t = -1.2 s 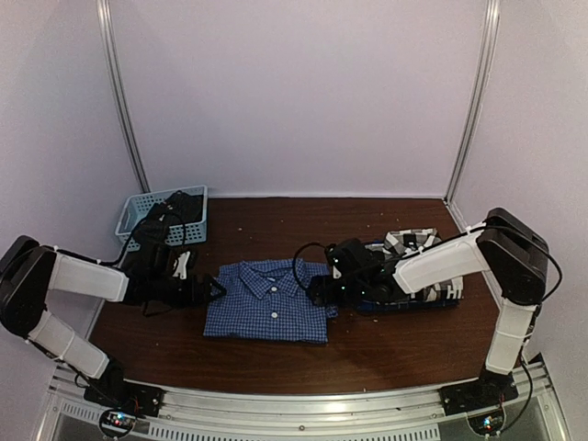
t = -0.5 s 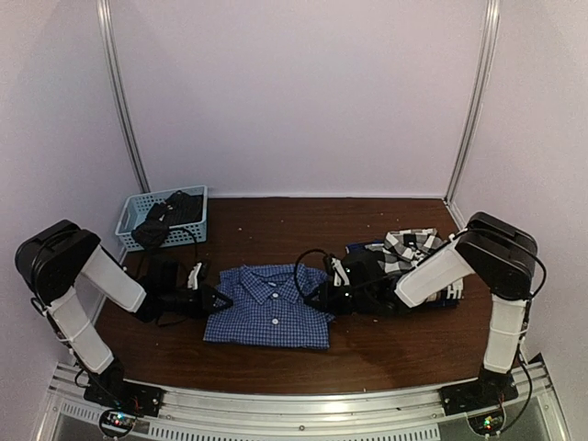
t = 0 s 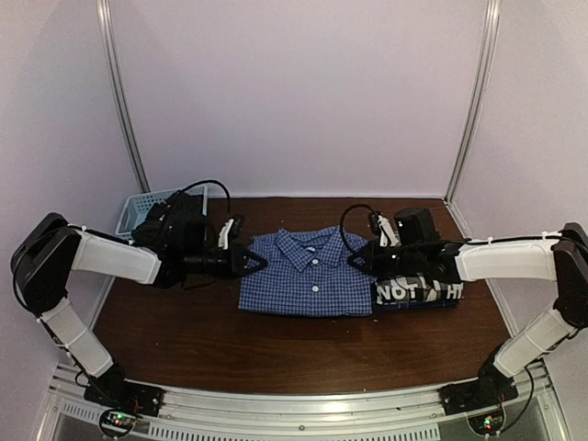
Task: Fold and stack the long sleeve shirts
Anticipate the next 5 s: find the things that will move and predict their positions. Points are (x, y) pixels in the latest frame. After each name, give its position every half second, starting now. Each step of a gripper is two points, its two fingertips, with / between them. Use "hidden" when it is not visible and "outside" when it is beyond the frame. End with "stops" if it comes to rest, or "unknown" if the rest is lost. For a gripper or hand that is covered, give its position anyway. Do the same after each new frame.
blue checked shirt: (309, 274) (385, 251) (413, 263) (413, 268) stops
robot's left gripper: (266, 264)/(267, 264) (346, 241)/(346, 241) (375, 258)/(376, 258) (371, 266)/(373, 266) (356, 271)/(370, 272) (357, 275)/(370, 275) (364, 277)/(376, 278) (317, 253)/(339, 259) (209, 204)/(244, 208) (154, 192)/(191, 194) (141, 202)/(178, 206)
robot's right gripper: (350, 261)/(351, 261) (425, 239)/(426, 240) (453, 247)/(453, 247) (456, 249)/(464, 252) (465, 234)/(480, 239) (453, 249)/(468, 255) (446, 259)/(459, 266) (450, 232)/(476, 242) (447, 208)/(477, 216) (459, 197)/(490, 204) (461, 197)/(491, 204)

